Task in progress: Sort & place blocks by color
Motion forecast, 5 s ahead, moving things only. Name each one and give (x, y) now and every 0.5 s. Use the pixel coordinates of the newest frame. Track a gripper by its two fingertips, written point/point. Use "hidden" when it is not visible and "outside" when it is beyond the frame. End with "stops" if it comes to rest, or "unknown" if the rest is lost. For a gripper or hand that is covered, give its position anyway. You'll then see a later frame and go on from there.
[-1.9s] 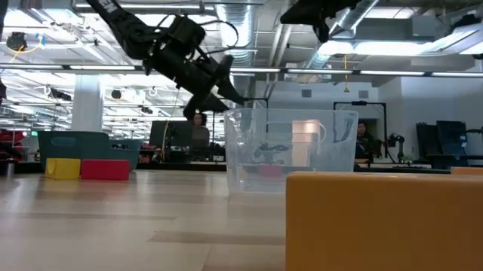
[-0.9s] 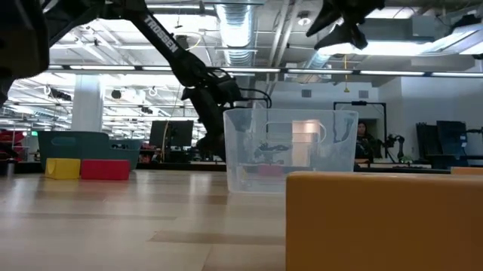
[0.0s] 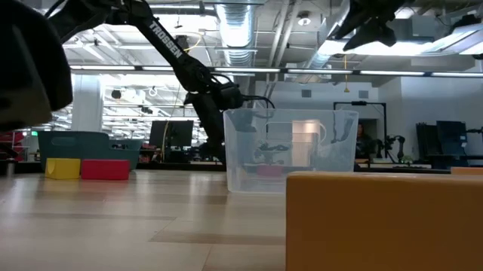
small yellow block: (241, 173) (241, 173) (241, 173) (230, 159) hidden (246, 38) (251, 2) hidden hidden hidden (261, 2)
robot's left gripper: (232, 171)/(240, 168) (232, 171)/(240, 170) (235, 171)/(239, 170) (227, 156)/(231, 154) (232, 133)/(235, 130) (246, 51)/(246, 42) (251, 6)/outside outside outside outside (266, 7)/outside
robot's right gripper: (334, 39)/(342, 51) (337, 38)/(345, 50) (337, 34)/(346, 46) (349, 80)/(358, 89) (336, 94)/(347, 110) (296, 33)/(295, 63) (266, 7)/(260, 22) outside outside outside outside/(259, 0)

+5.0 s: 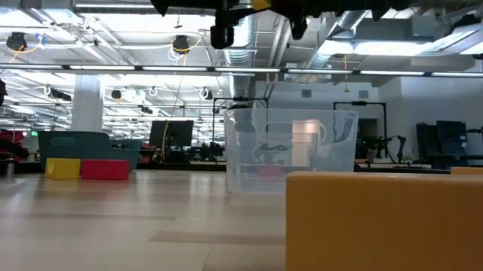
small yellow block: (261, 2) (260, 4) (259, 4) (257, 9) (253, 7) hidden hidden hidden hidden hidden hidden
robot's left gripper: (266, 7)/outside (259, 13)/outside (253, 15)/outside (249, 19)/outside (223, 11)/outside outside outside outside outside (87, 4)/outside (83, 13)/outside
robot's right gripper: outside/(259, 0) outside/(258, 4) (259, 2)/(259, 10) (259, 3)/(258, 9) (250, 6)/(251, 12) outside outside outside outside outside outside

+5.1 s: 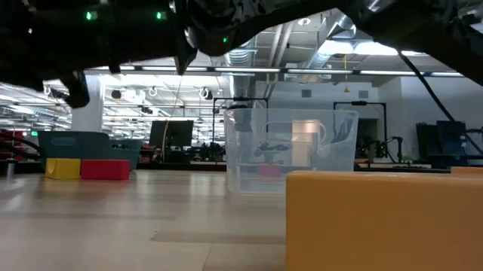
robot's left gripper: (82, 13)/outside (83, 18)/outside (83, 21)/(80, 3) (80, 20)/(78, 2) (86, 20)/(84, 3) (102, 9)/outside (125, 15)/outside (153, 15)/outside (124, 43)/(126, 33) (112, 70)/(110, 65) (85, 110)/(90, 102)
robot's right gripper: outside outside outside outside outside (177, 3)/(178, 5) outside (247, 0)/(248, 10) outside/(159, 14) (134, 48)/(149, 67) (179, 46)/(188, 57)

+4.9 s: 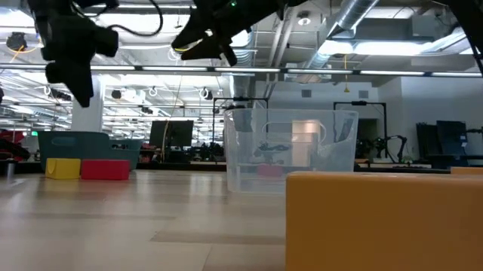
yellow block: (63, 169) (63, 169) (63, 169) (68, 168) (82, 165) (168, 74) (208, 0) hidden hidden hidden (224, 2)
robot's left gripper: (87, 106)/(90, 98) (85, 124)/(94, 120) (62, 140)/(68, 143) (59, 167)/(62, 169) (80, 159)/(82, 159) (163, 73)/(163, 73) outside outside outside outside (206, 24)/(210, 15)
robot's right gripper: (172, 46)/(182, 58) (226, 54)/(233, 62) (254, 75)/(259, 81) (252, 72)/(257, 79) (260, 22)/(262, 32) (268, 3)/(266, 22) outside/(236, 11) outside outside outside outside/(223, 11)

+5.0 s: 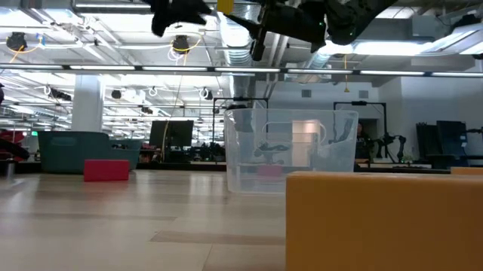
yellow block: (224, 2) (217, 18) (194, 12) hidden hidden hidden hidden hidden hidden hidden hidden
robot's left gripper: (206, 24)/(210, 15) (174, 64)/(185, 53) (151, 44)/(160, 33) (112, 38)/(114, 26) (107, 43)/(109, 32) (107, 44)/(110, 33) (105, 48)/(108, 38) (100, 52)/(103, 44) (117, 70)/(122, 58) (157, 65)/(162, 52) (220, 44)/(228, 31)
robot's right gripper: outside/(223, 11) (221, 7)/(218, 26) outside/(195, 17) outside outside outside outside outside/(51, 22) (166, 32)/(174, 40) (271, 46)/(276, 55) (315, 26)/(315, 37)

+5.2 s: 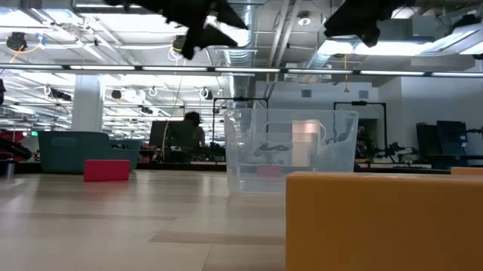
orange rectangular block: (474, 178) (474, 178) (474, 178) (474, 178) (445, 161) (416, 145) (375, 110) (327, 62) (292, 25) (278, 5) (271, 0)
robot's left gripper: (239, 43)/(249, 29) (252, 47)/(265, 32) (248, 60)/(260, 45) (246, 64)/(257, 51) (237, 74)/(249, 62) (236, 80)/(249, 62) (239, 77)/(252, 57) (252, 46)/(260, 22) (258, 4)/outside outside outside
robot's right gripper: (325, 27)/(325, 36) (359, 65)/(362, 76) (442, 105)/(449, 109) outside outside (447, 168)/(450, 169) (365, 102)/(371, 105) (322, 69)/(328, 72) (284, 18)/(288, 28) outside/(274, 2) outside

